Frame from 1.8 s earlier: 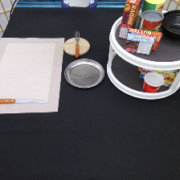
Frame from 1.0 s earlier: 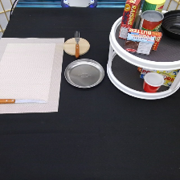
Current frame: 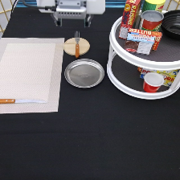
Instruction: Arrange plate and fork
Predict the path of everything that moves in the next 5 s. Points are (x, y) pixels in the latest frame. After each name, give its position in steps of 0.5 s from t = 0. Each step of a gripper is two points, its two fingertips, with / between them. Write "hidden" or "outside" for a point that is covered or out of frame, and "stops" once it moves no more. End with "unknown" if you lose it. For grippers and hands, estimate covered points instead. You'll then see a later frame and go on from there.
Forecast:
round metal plate: (85, 73) (85, 73) (85, 73) (85, 73) (83, 74) (80, 75) (77, 76) (70, 77) (63, 78) (59, 79) (57, 79)
gripper: (61, 27)/(85, 28) (63, 46)/(85, 47) (64, 61)/(85, 61) (66, 71)/(86, 71) (67, 76)/(86, 77) (66, 78)/(85, 78) (59, 78)/(78, 79) (51, 77)/(70, 79) (43, 77)/(62, 79) (33, 76)/(53, 78) (22, 75)/(42, 76)

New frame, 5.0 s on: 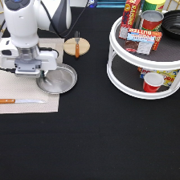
round metal plate: (57, 79) (51, 77) (43, 75) (34, 73) (27, 71) stops
gripper: (22, 75)/(42, 76) (13, 73)/(34, 74) (6, 72)/(26, 73) outside/(17, 72) outside/(10, 69) outside/(11, 68) (2, 60)/(24, 58) (21, 48)/(42, 46) (41, 46)/(61, 42) (55, 44)/(74, 42) (58, 43)/(77, 43)

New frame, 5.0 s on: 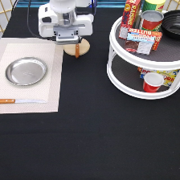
fork with wooden handle: (77, 45) (77, 45) (77, 45) (77, 45) (77, 45) (78, 45) (77, 45) (71, 38) (60, 34) (50, 32) (41, 31)
round wooden coaster: (77, 46) (77, 46) (77, 46) (77, 46) (77, 46) (79, 47) (82, 46) stops
gripper: (58, 43)/(77, 43) (64, 41)/(82, 40) (66, 44)/(83, 43) (67, 44)/(84, 44) (68, 48)/(84, 48) (70, 48)/(82, 48) (74, 48)/(77, 48) (70, 44)/(73, 44) (57, 36)/(60, 36) (45, 35)/(48, 36) (36, 33)/(39, 34)

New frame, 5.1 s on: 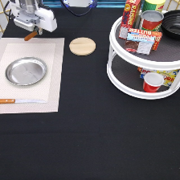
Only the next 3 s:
fork with wooden handle: (39, 31) (39, 30) (37, 30) (30, 35) (30, 43) (32, 46) (34, 47)
gripper: (36, 32)/(38, 33) (36, 32)/(37, 33) (34, 31)/(34, 33) (27, 36)/(28, 38) (26, 44)/(27, 46) (29, 47)/(29, 49) (31, 42)/(31, 46)

